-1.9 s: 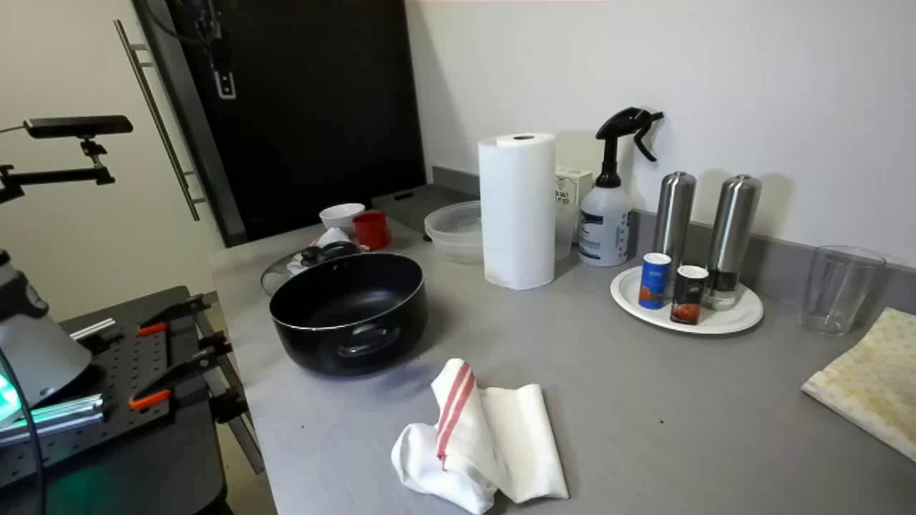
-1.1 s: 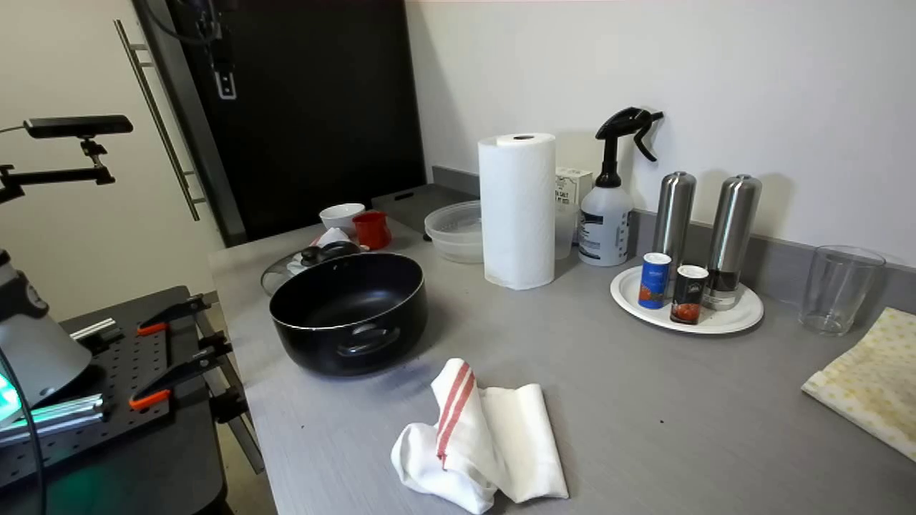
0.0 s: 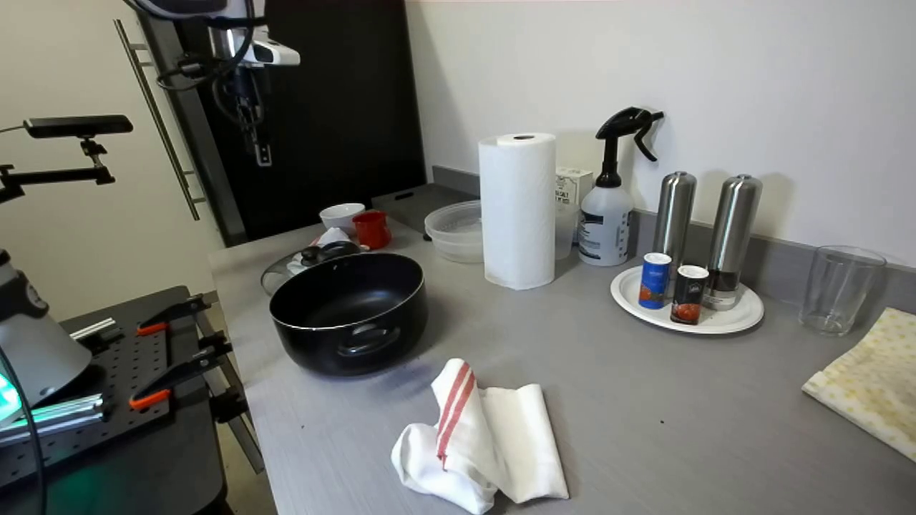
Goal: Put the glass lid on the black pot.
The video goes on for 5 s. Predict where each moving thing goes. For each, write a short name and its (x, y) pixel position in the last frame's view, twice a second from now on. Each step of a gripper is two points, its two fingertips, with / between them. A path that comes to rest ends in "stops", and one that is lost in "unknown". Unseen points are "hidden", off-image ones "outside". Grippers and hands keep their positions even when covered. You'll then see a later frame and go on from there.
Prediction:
gripper: (266, 166)/(256, 155) (298, 201)/(288, 194) (312, 222)/(301, 214) (322, 240)/(313, 231) (318, 253)/(310, 243) (312, 256)/(305, 246) (310, 256)/(305, 250) (310, 256)/(305, 250) (303, 231)/(298, 226) (301, 220)/(295, 215) (304, 234)/(294, 225)

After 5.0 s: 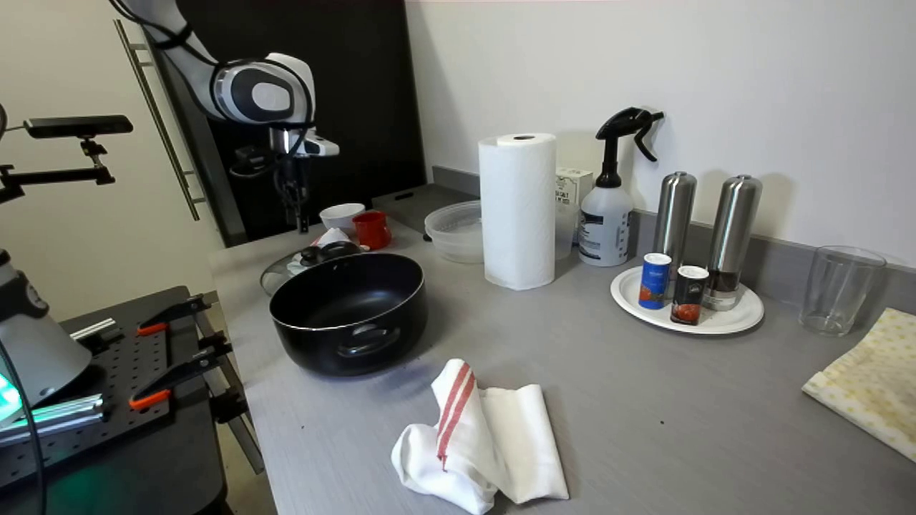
glass lid with black knob: (313, 270) (313, 270) (313, 270) (313, 270) (313, 270) (313, 270) (307, 265) (289, 240) (280, 222) (293, 207) (316, 202)
gripper: (304, 234)/(294, 225) (316, 244)/(306, 234) (326, 256)/(317, 245) (319, 261)/(310, 250) (314, 263)/(308, 255) (313, 261)/(308, 255) (308, 256)/(302, 250) (287, 229)/(280, 224) (273, 210)/(266, 206) (288, 193)/(282, 190) (308, 189)/(305, 185)

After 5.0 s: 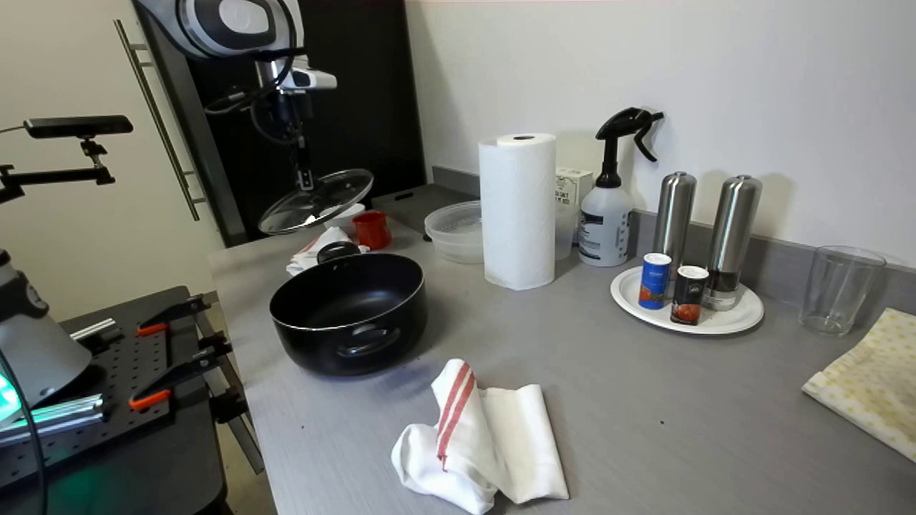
glass lid with black knob: (316, 202) (334, 206) (341, 218) (346, 235) (354, 249) (354, 263) (347, 273) (339, 282) stops
gripper: (308, 189)/(305, 185) (323, 192)/(324, 187) (330, 202)/(335, 196) (332, 220)/(339, 213) (340, 234)/(350, 225) (340, 249)/(352, 239) (333, 258)/(347, 248) (323, 267)/(337, 256) stops

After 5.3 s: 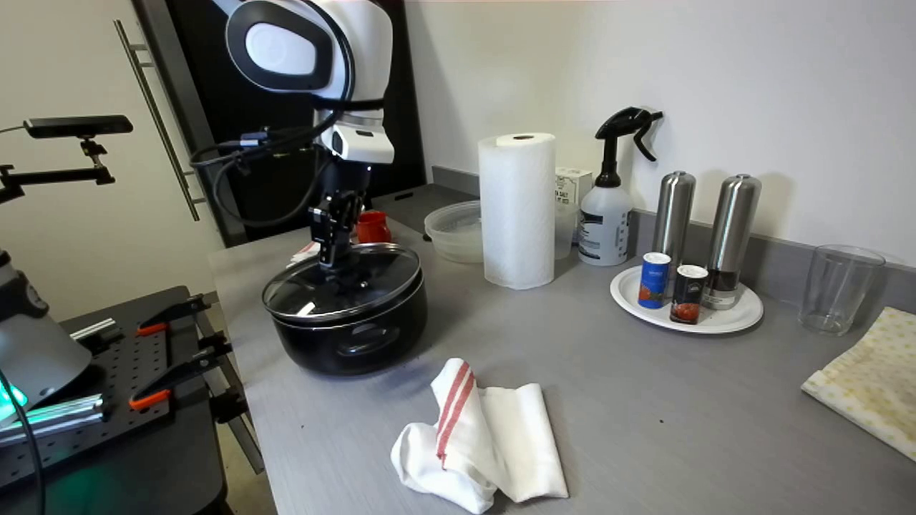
gripper: (326, 266)/(340, 255) (325, 268)/(342, 253) (327, 261)/(352, 241) (321, 262)/(346, 242) (281, 265)/(307, 244) (244, 265)/(271, 244) (233, 268)/(262, 246) (235, 274)/(264, 251) (242, 279)/(271, 256) (250, 281)/(277, 259) (264, 285)/(293, 263)

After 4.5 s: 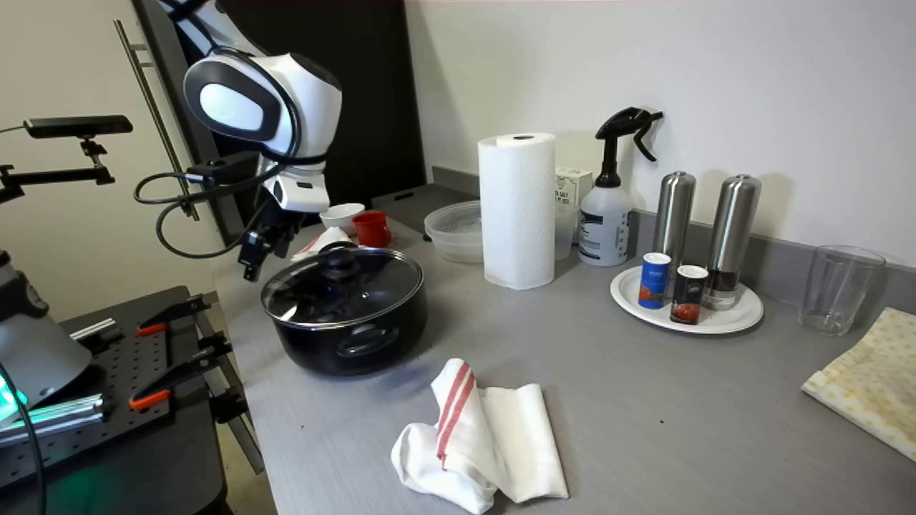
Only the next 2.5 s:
gripper: (251, 281)/(278, 259) (265, 286)/(294, 263) (271, 287)/(301, 265) (270, 286)/(299, 264) (267, 277)/(295, 254) (275, 263)/(303, 238)

